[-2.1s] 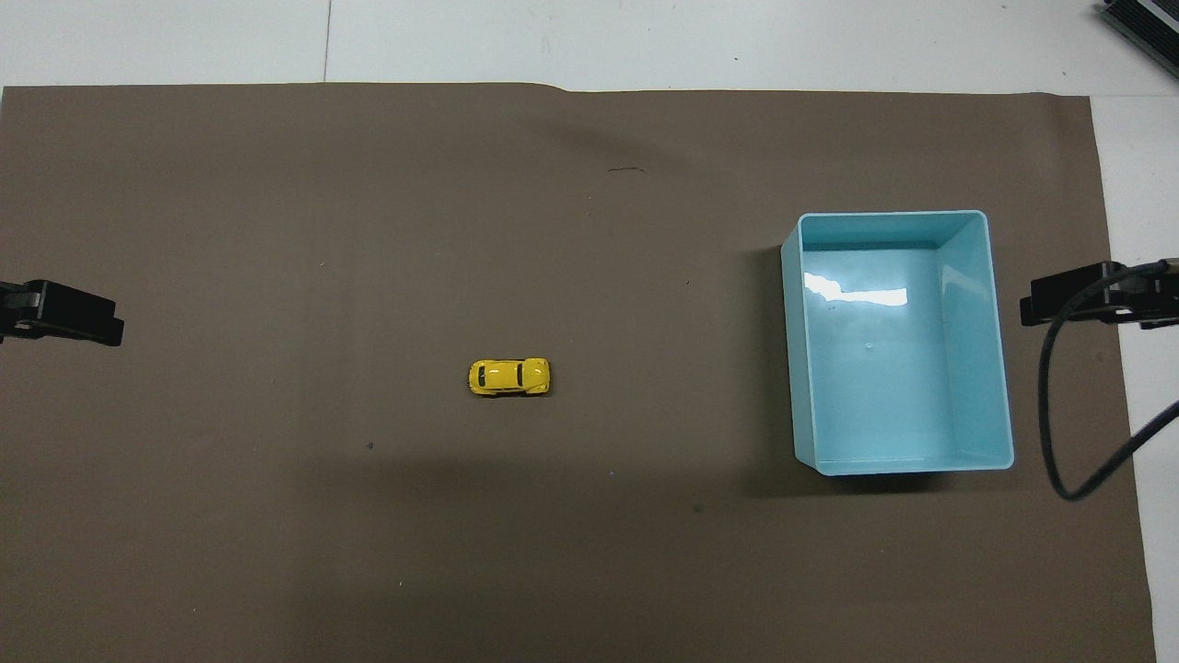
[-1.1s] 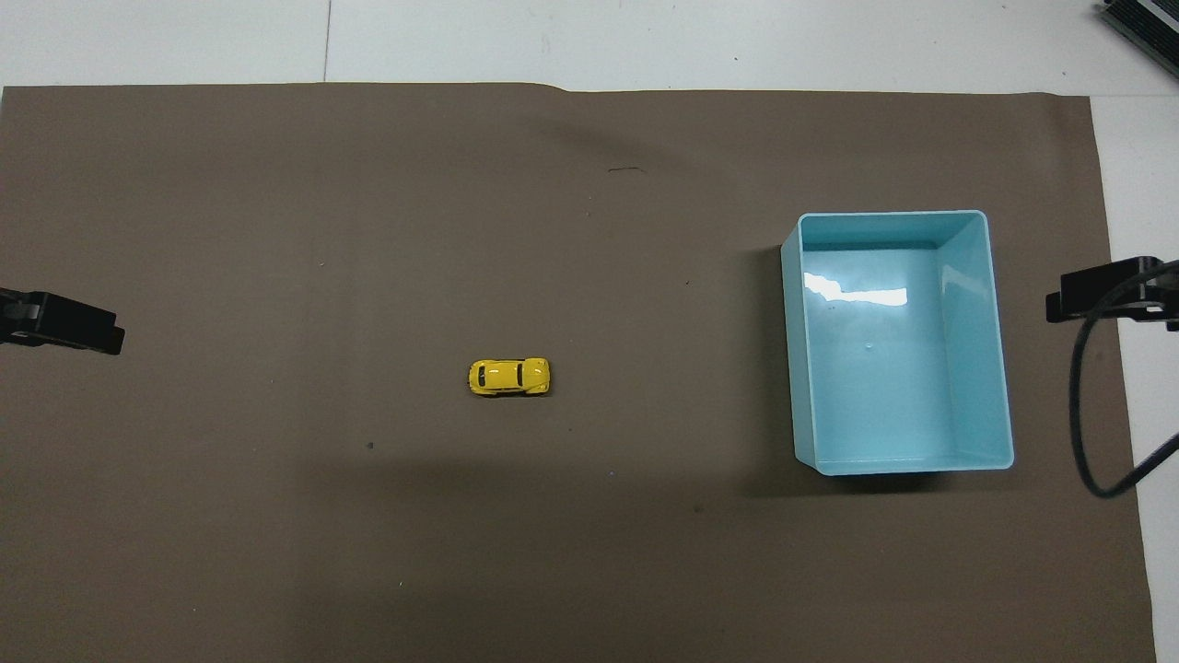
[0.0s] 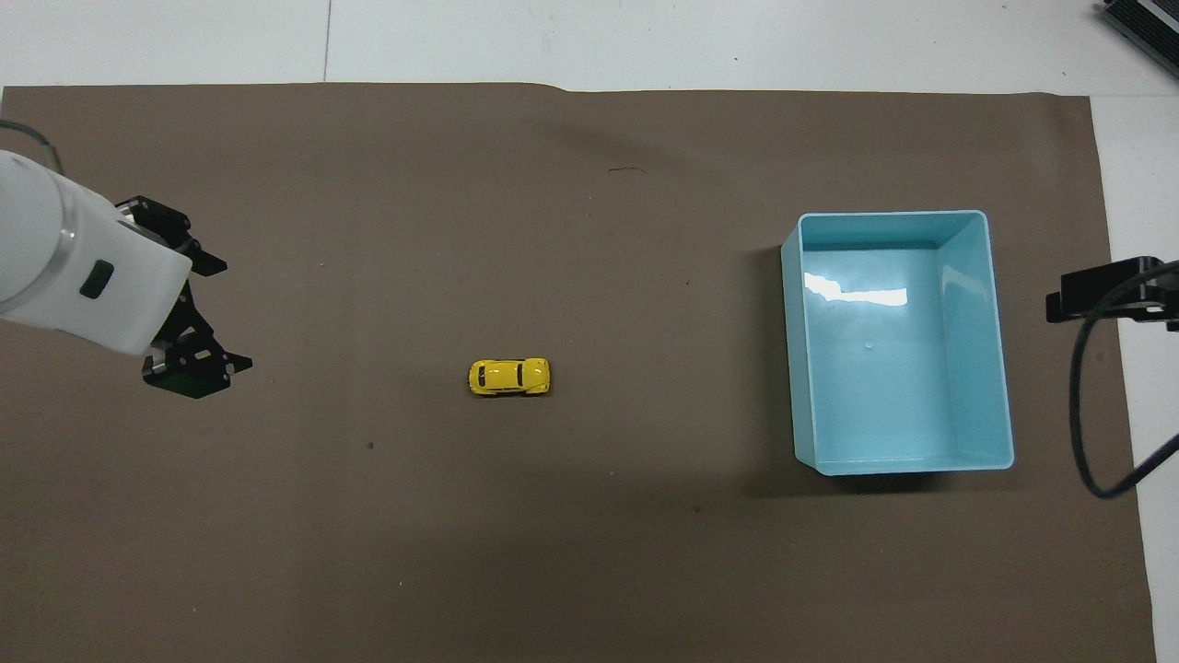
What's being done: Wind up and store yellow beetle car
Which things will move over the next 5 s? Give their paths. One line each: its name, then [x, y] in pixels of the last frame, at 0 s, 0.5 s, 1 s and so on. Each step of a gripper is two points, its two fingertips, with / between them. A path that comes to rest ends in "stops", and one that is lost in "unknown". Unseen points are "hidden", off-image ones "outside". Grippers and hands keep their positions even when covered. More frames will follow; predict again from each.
yellow beetle toy car: [509, 378] [509, 378] [509, 378] [509, 378] [509, 377] [510, 376] [509, 374] [491, 371] [463, 366] [425, 357] [393, 351]
robot's left gripper: [238, 361]/[214, 271] [332, 352]/[329, 270] [453, 383]/[447, 310] [496, 402]/[486, 334] [510, 403]/[498, 339] [516, 399]/[508, 358] [512, 389]/[507, 360] [490, 386]/[486, 357] [460, 379]/[457, 350] [424, 369]/[422, 341] [386, 361]/[384, 333]

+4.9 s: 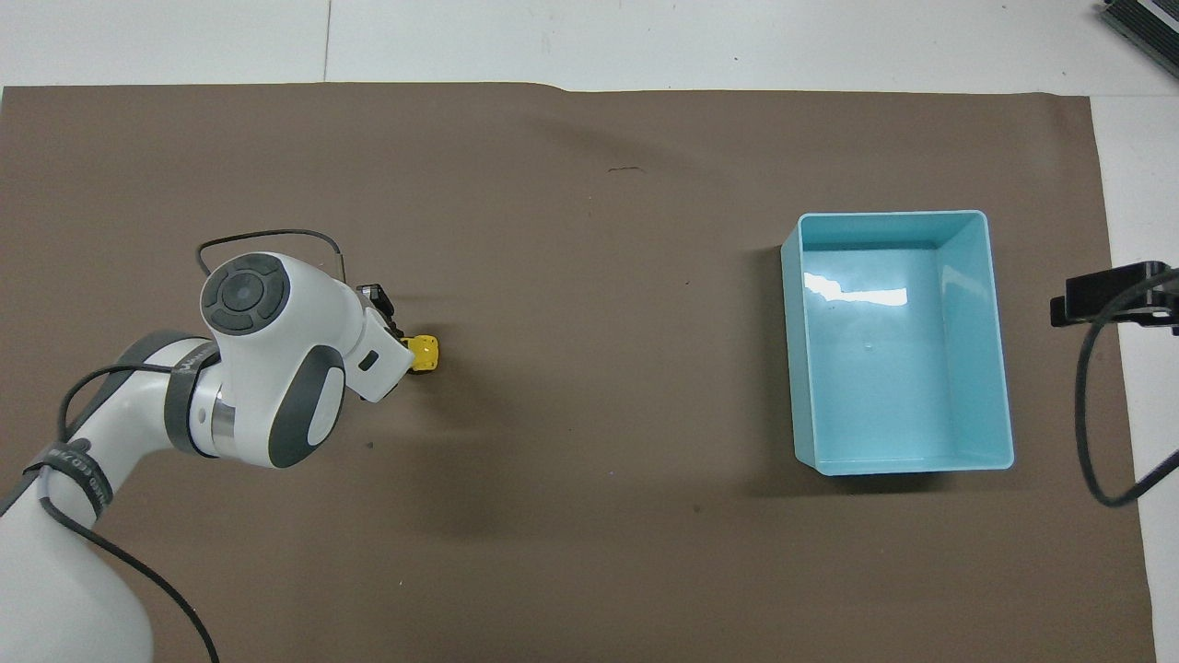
yellow beetle toy car: [398, 352] [380, 350] [463, 352] [596, 349] [707, 345] [748, 344] stops
robot's left gripper: [396, 363]/[395, 335] [374, 359]/[373, 331] [348, 344]/[339, 274] [304, 310]/[260, 246] [239, 277]/[159, 247] [159, 276]/[63, 262] [153, 314]/[50, 307] [150, 317]/[47, 312] stops
robot's right gripper: [1175, 319]/[1062, 312] [1176, 319]/[1062, 312] [1176, 319]/[1062, 312] outside/[1070, 316] [1161, 325]/[1056, 353] [1073, 328]/[996, 402] [1000, 319]/[961, 416] [913, 283]/[896, 377] [832, 267]/[826, 350] [794, 279]/[791, 354] [768, 298]/[766, 367]

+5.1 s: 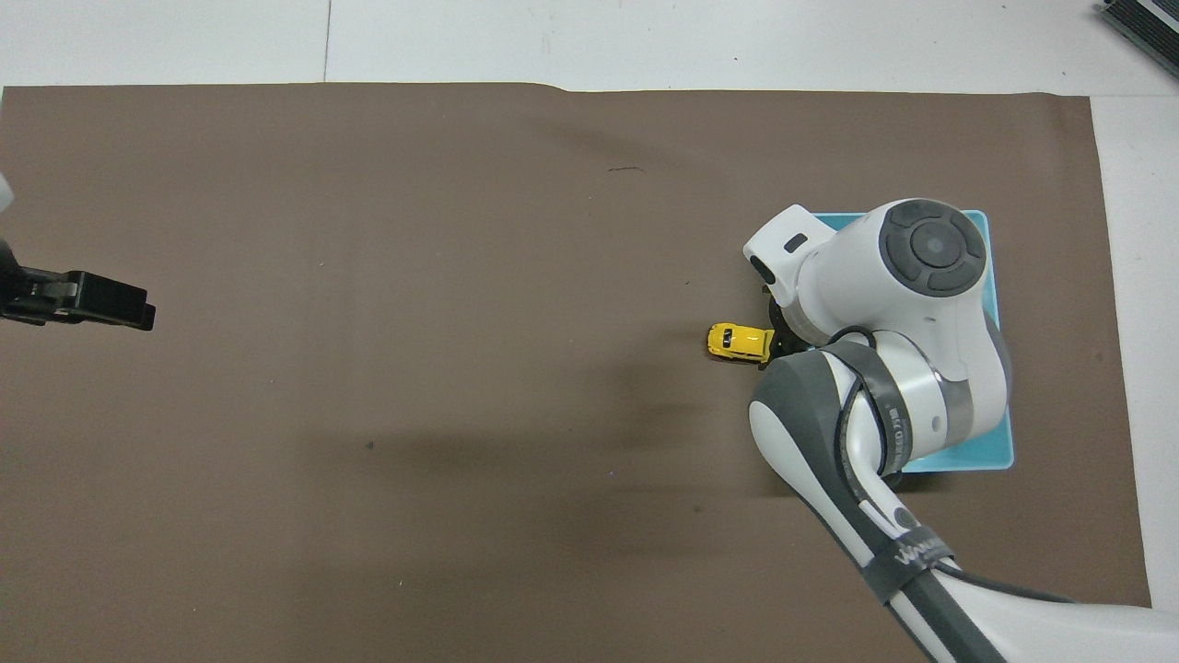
yellow beetle toy car: [748, 344] [748, 344] [748, 345] [744, 346] [725, 336] [729, 326] [769, 320] [837, 323] [873, 348] [878, 369] [883, 371]
robot's right gripper: [766, 300]/[763, 368] [744, 309]/[745, 373] [746, 324]/[747, 367] [745, 329]/[745, 359] [715, 313]/[712, 343] [729, 303]/[726, 335] [786, 299]/[785, 334] [880, 297]/[882, 330] [865, 333]/[868, 365] [887, 351]/[890, 382] [880, 352]/[883, 382]

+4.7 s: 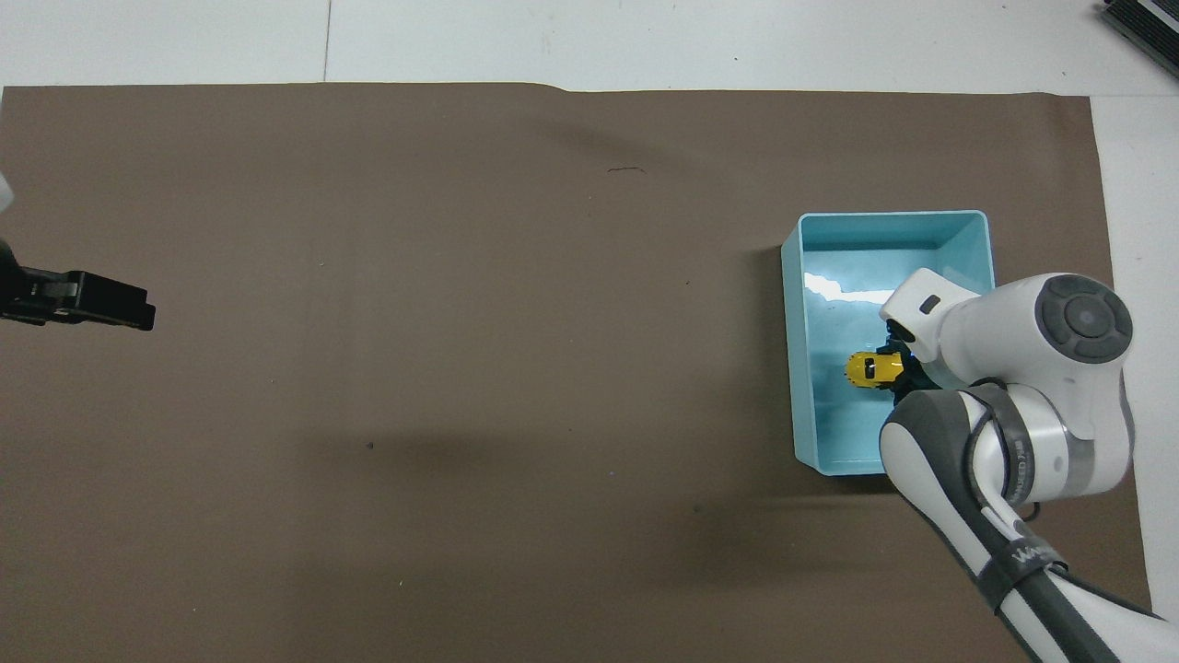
robot's right gripper: [885, 352]/[888, 383] [879, 351]/[882, 382] [871, 348]/[875, 385] [877, 322]/[884, 387] [903, 274]/[903, 345] [922, 249]/[903, 320] [943, 215]/[909, 286] [978, 206]/[927, 270] [1039, 225]/[961, 271] [1059, 239]/[969, 262] [1047, 246]/[956, 236]

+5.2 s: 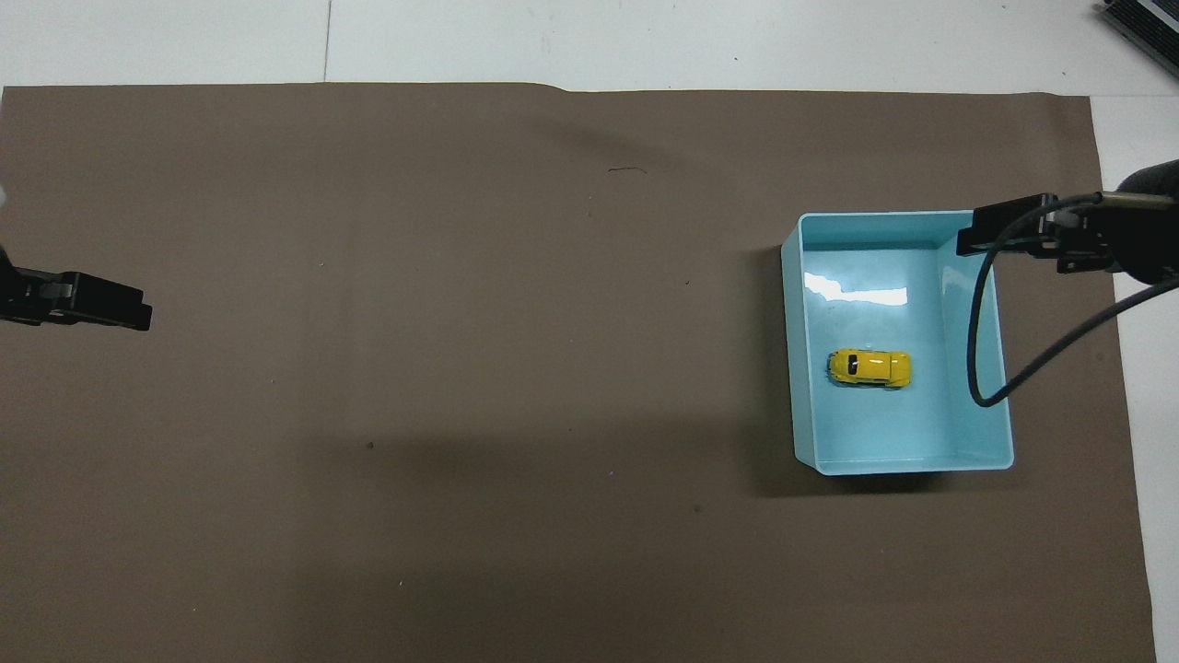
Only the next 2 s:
robot's right gripper: [1063, 260]/[968, 246] [1097, 280]/[995, 268] [1118, 281]/[1013, 268] [1130, 281]/[1025, 267] [1129, 281]/[1024, 267]

